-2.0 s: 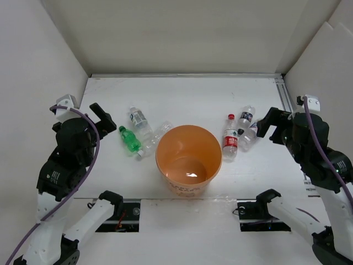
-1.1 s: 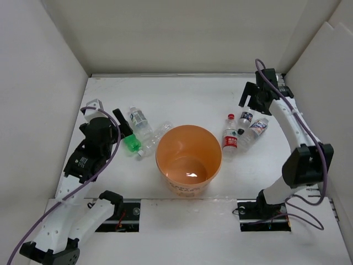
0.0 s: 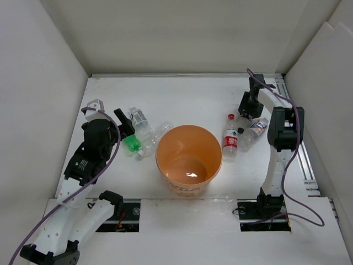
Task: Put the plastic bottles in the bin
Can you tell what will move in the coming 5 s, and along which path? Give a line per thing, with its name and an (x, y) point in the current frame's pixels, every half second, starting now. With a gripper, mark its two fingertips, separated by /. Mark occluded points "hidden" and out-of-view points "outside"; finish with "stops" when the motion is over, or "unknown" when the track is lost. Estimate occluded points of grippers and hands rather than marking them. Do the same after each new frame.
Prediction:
small black-capped bottle: (245, 119) (248, 85) (210, 72) (182, 85) (185, 84) (171, 91) (176, 110) (193, 144) (187, 169) (199, 170) (199, 170)
bottle with blue-orange label: (253, 135) (253, 135) (253, 135) (253, 135) (253, 135) (253, 135) (253, 135) (253, 135) (253, 135) (257, 135) (256, 125)
robot's left gripper: (109, 129)/(130, 121) (112, 79)/(136, 74) (174, 79)/(185, 88) (176, 83)/(179, 101) (174, 86)/(181, 99) (179, 91)/(182, 103) (185, 116)/(188, 122) (196, 141)/(204, 154) (186, 119)/(201, 131) (170, 90)/(193, 94) (186, 87)/(209, 94)
robot's right gripper: (242, 114)/(253, 118) (243, 77)/(254, 82) (200, 59)/(209, 56) (168, 76)/(174, 72) (173, 72)/(181, 69) (158, 80)/(164, 76) (190, 86)/(206, 82) (245, 112)/(265, 121) (258, 118)/(274, 131) (253, 128)/(265, 138) (257, 118)/(265, 125)

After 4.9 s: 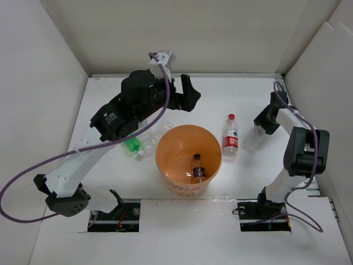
bottle with blue-orange label: (258, 134) (250, 83) (219, 91) (209, 99) (184, 140) (184, 160) (184, 167) stops
red-capped bottle with red label: (230, 139) (230, 139) (230, 139) (230, 139) (230, 139) (230, 139) (233, 123) (239, 95) (224, 102) (207, 111) (190, 129)
robot's left gripper: (177, 89)/(200, 95) (215, 96)/(231, 107) (215, 95)/(227, 111) (216, 108)/(221, 116) (191, 137)/(200, 152) (186, 121)/(200, 133) (181, 107)/(200, 115) (205, 101)/(221, 112) (216, 98)/(229, 113) (222, 106)/(223, 109) (192, 137)/(200, 151)
robot's right gripper: (256, 125)/(265, 132) (247, 68)/(256, 71) (211, 88)/(215, 84) (204, 91)/(207, 83) (225, 97)/(242, 101) (224, 121)/(242, 126) (226, 130)/(234, 132) (232, 92)/(240, 95) (224, 76)/(226, 75) (206, 91)/(203, 83) (226, 105)/(233, 100)

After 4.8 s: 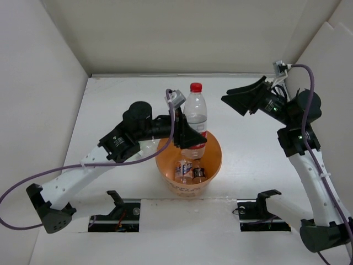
red-capped bottle with red label: (195, 122) (181, 142) (170, 160) (181, 165) (189, 169) stops
bottle with blue-white label: hidden hidden (141, 123) (141, 123) (141, 122) (145, 108) (163, 70) (189, 57) (194, 73) (192, 95) (183, 133)
clear unlabelled bottle: (156, 139) (156, 139) (156, 139) (156, 139) (157, 142) (160, 149) stops
robot's left gripper: (203, 133)/(206, 138) (185, 129)/(199, 140) (149, 99)/(172, 93) (123, 110)/(140, 98) (132, 121)/(147, 110) (140, 114)/(147, 109) (166, 46)/(175, 43) (196, 56)/(205, 56) (203, 68)/(209, 68) (172, 64)/(189, 61) (123, 107)/(141, 93)
robot's right gripper: (222, 97)/(227, 91) (227, 112)/(238, 108) (230, 113)/(243, 109) (228, 115)/(240, 110) (222, 120)/(233, 115) (227, 114)/(240, 109) (218, 98)/(229, 93) (193, 95)/(200, 86) (180, 94)/(188, 85) (189, 108)/(195, 102) (186, 145)/(195, 135)

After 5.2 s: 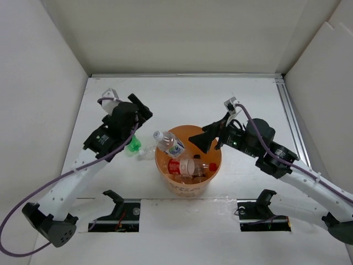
bottle with blue-white label: (172, 146) (175, 142) (177, 140) (174, 142) stops
green bottle: (130, 140) (130, 140) (130, 140) (129, 128) (126, 105) (132, 84) (138, 89) (142, 93) (154, 115) (167, 149) (173, 170)
robot's left gripper: (129, 122)/(146, 108) (118, 140)/(131, 123) (123, 143)/(135, 128) (122, 138)/(127, 130) (120, 131)/(126, 122) (132, 71)/(140, 67) (143, 72)/(146, 77) (147, 78)/(148, 82) (131, 72)/(144, 73) (128, 120)/(145, 112) (134, 141)/(150, 132)
robot's right gripper: (189, 138)/(202, 128) (211, 129)/(226, 119) (219, 132)/(232, 121) (222, 135)/(234, 123) (219, 135)/(230, 122) (188, 116)/(200, 102) (147, 119)/(155, 103) (124, 111)/(129, 101) (157, 121)/(165, 111) (185, 142)/(199, 129) (197, 139)/(212, 127)

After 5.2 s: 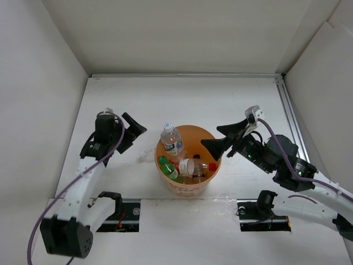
clear unlabelled bottle: (161, 152) (161, 152) (161, 152) (162, 150) (164, 148) (163, 137) (158, 97) (163, 73) (167, 88) (173, 97) (193, 103)
robot's left gripper: (132, 143)/(145, 129) (145, 155)/(147, 135) (151, 154)/(151, 134) (153, 156)/(153, 137) (156, 156)/(157, 139) (160, 147)/(160, 139) (143, 98)/(145, 90) (150, 59)/(155, 57) (149, 75)/(154, 77) (149, 80)/(153, 82) (145, 76)/(154, 80)
robot's right gripper: (201, 139)/(216, 127) (206, 139)/(220, 128) (209, 139)/(222, 129) (208, 140)/(222, 130) (216, 139)/(229, 129) (223, 142)/(235, 132) (224, 139)/(237, 129) (198, 113)/(217, 98) (191, 110)/(211, 87) (162, 118)/(175, 97) (181, 120)/(190, 108)

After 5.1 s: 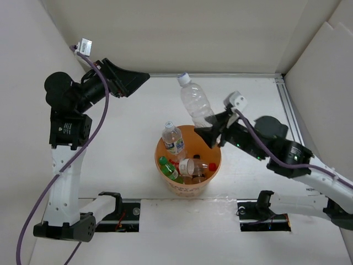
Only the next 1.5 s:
clear unlabelled bottle: (197, 105) (198, 133) (185, 162) (184, 158)
robot's left gripper: (138, 73)/(149, 74) (133, 78)/(145, 74) (117, 86)/(135, 78) (82, 119)/(104, 107)
robot's right gripper: (194, 128)/(204, 118) (193, 151)/(205, 138) (201, 138)/(217, 125) (263, 127)/(282, 124)

